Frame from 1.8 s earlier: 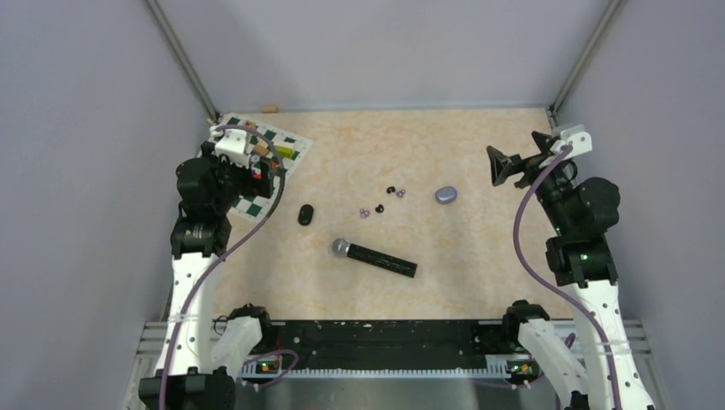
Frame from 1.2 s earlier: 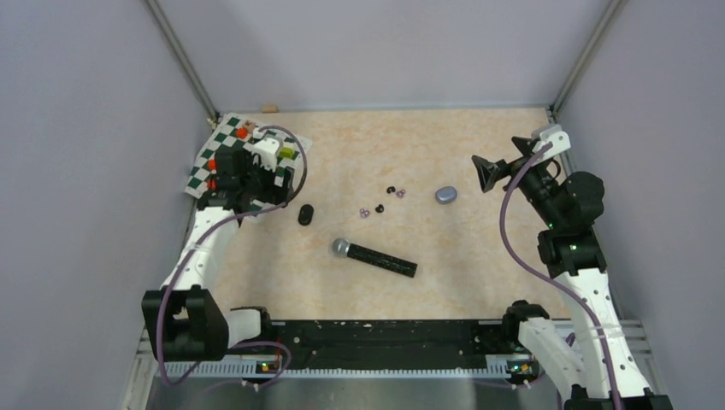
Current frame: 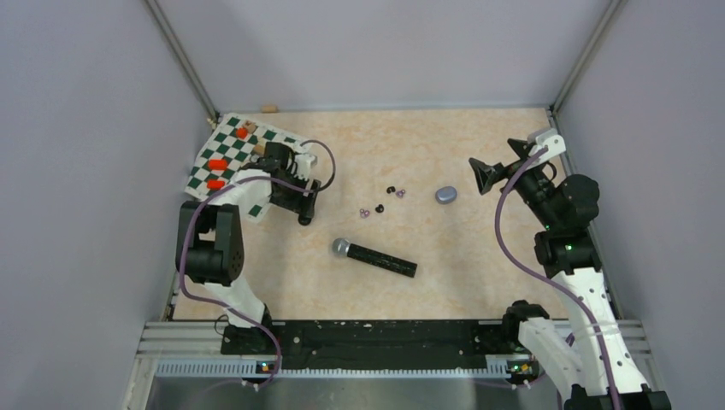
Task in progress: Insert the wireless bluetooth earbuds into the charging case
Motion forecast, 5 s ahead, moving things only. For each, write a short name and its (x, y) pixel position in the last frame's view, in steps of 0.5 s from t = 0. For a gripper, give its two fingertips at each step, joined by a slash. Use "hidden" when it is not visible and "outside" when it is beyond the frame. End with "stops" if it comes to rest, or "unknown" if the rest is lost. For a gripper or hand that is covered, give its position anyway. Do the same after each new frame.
black charging case: (306, 214) (306, 214) (307, 209) (326, 173) (355, 155) (377, 170) (395, 189) (405, 200) stops
robot's left gripper: (291, 207)/(313, 215) (298, 214)/(315, 220) (301, 215)/(313, 219) (313, 170)/(325, 173) (358, 146)/(369, 147) (372, 172)/(381, 170) (392, 187)/(400, 188) (404, 205)/(412, 207) stops
robot's right gripper: (471, 157)/(507, 139) (471, 157)/(507, 139) (467, 159)/(501, 141) (455, 162)/(485, 146) (401, 180)/(419, 156) (390, 212)/(401, 178) (397, 214)/(409, 179) (397, 217)/(408, 184) (398, 218)/(407, 187) (398, 217)/(408, 186) (399, 212)/(407, 188)

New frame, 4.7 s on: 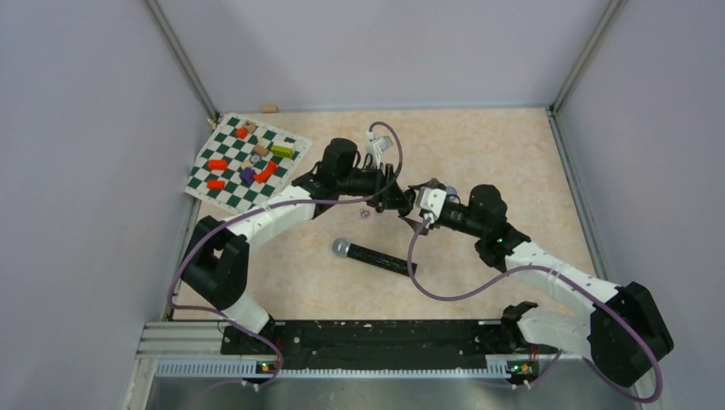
black charging case: (406, 203) (408, 202) (408, 210) (408, 215) (410, 213) (412, 211) (398, 189) (387, 188) stops
robot's left gripper: (405, 204)/(413, 206) (401, 203)/(416, 208) (397, 193)/(401, 203) (410, 215)/(409, 221) (412, 214)/(411, 216) (413, 210)/(413, 212) (397, 187)/(399, 188) (386, 187)/(387, 188) (389, 183)/(389, 185) (392, 186)/(392, 188) (393, 188)/(393, 191)
robot's right gripper: (399, 213)/(407, 187) (401, 209)/(409, 186) (404, 221)/(409, 195) (405, 229)/(407, 201) (406, 225)/(409, 198) (406, 225)/(412, 191) (407, 207)/(416, 172) (404, 189)/(413, 172) (403, 192)/(407, 179) (397, 198)/(400, 187) (395, 199)/(396, 194)

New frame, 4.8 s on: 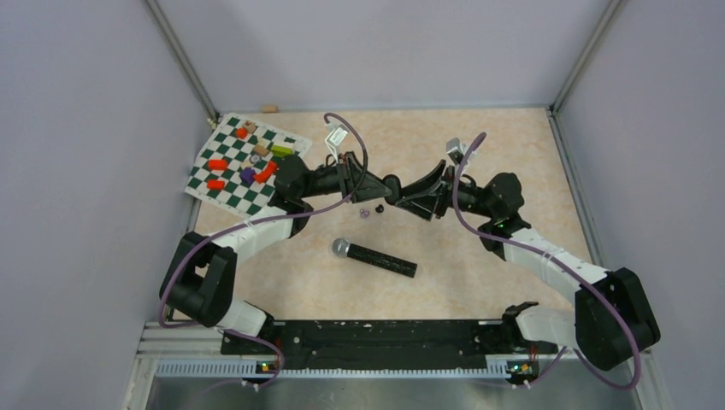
black charging case: (391, 189) (393, 193) (396, 197) (397, 204) (397, 210) (397, 212) (397, 213) (398, 212) (401, 210) (402, 212) (381, 193)
robot's left gripper: (393, 188)/(393, 190) (393, 189)/(394, 193) (388, 183)/(392, 198) (392, 197)/(393, 218) (395, 209)/(396, 224) (397, 214)/(398, 224) (397, 216)/(397, 222) (397, 213)/(398, 220) (398, 211)/(399, 218) (397, 216)/(397, 223) (385, 204)/(386, 211)
robot's right gripper: (395, 201)/(397, 191) (395, 199)/(397, 194) (402, 202)/(404, 196) (403, 212)/(404, 206) (403, 216)/(404, 210) (403, 219)/(403, 213) (403, 220)/(403, 214) (404, 217)/(404, 211) (408, 212)/(409, 205) (411, 204)/(412, 196) (410, 196)/(416, 181)

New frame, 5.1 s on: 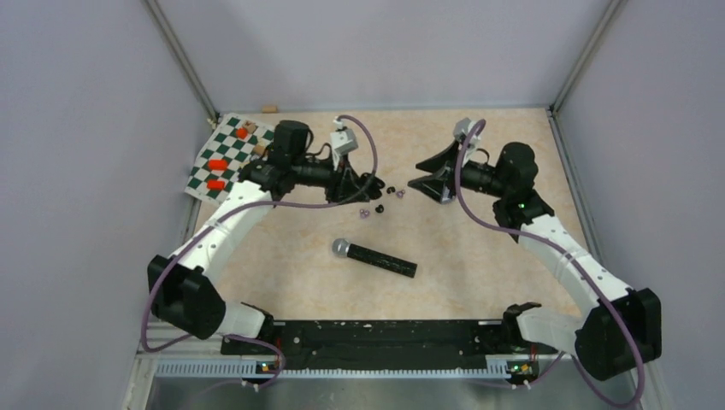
black charging case: (373, 186) (347, 202) (344, 215) (343, 226) (343, 229) (343, 229) (343, 229) (343, 229) (345, 216) (366, 188) (384, 190)
black earbud: (391, 189) (391, 189) (391, 189) (391, 189) (391, 189) (391, 189) (391, 189) (388, 193) (396, 171) (416, 141) (397, 167)
robot's left gripper: (369, 191)/(371, 198) (339, 206)/(341, 214) (341, 218)/(341, 226) (339, 229)/(338, 238) (339, 230)/(338, 239) (339, 230)/(338, 239) (339, 230)/(338, 239) (339, 230)/(338, 239) (341, 220)/(342, 228) (361, 190)/(363, 197) (380, 191)/(383, 196)
robot's right gripper: (409, 180)/(416, 165) (395, 170)/(402, 165) (396, 176)/(402, 173) (390, 183)/(394, 181) (390, 186)/(394, 184) (389, 184)/(393, 183) (388, 188)/(390, 187) (386, 190)/(387, 190) (395, 168)/(395, 168) (420, 133)/(420, 133) (403, 158)/(404, 158)

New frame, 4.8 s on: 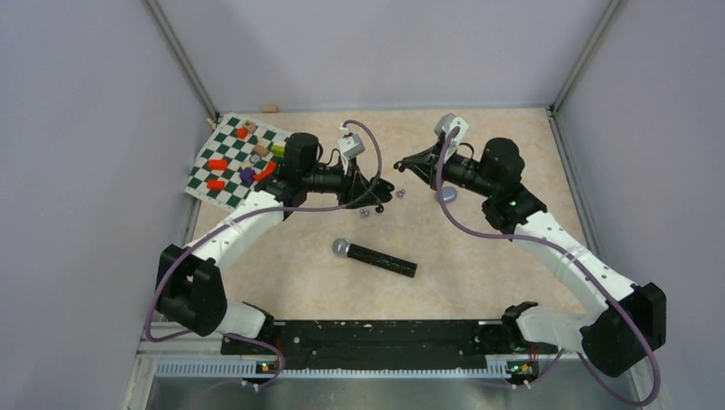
black charging case: (383, 190) (386, 190) (389, 189) (389, 189) (389, 189) (389, 189) (389, 189) (389, 190) (387, 190) (387, 194) (387, 220)
black earbud: (399, 165) (393, 171) (388, 177) (385, 180) hidden hidden hidden hidden hidden hidden hidden
robot's left gripper: (379, 194)/(381, 200) (383, 190)/(385, 196) (386, 194)/(388, 200) (386, 193)/(388, 199) (386, 194)/(388, 199) (386, 194)/(388, 199) (386, 192)/(388, 198) (386, 192)/(388, 198) (385, 196)/(387, 201) (385, 197)/(386, 203) (383, 224)/(382, 231)
robot's right gripper: (403, 159)/(403, 159) (396, 163)/(397, 162) (389, 171)/(389, 170) (386, 177)/(386, 176) (384, 178)/(384, 177) (383, 178)/(383, 177) (384, 175)/(385, 175) (382, 179)/(383, 178) (380, 188)/(380, 187) (390, 184)/(390, 181) (389, 196)/(395, 173)

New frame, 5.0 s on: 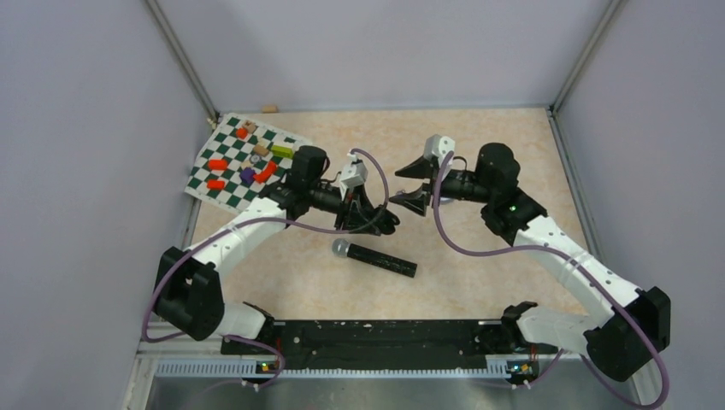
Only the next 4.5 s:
robot's right gripper: (389, 197)/(394, 174) (378, 215)/(381, 189) (374, 216)/(378, 191) (376, 218)/(379, 192) (379, 223)/(381, 196) (379, 221)/(382, 192) (382, 203)/(389, 175) (380, 207)/(386, 180) (379, 209)/(385, 183) (380, 215)/(385, 188)

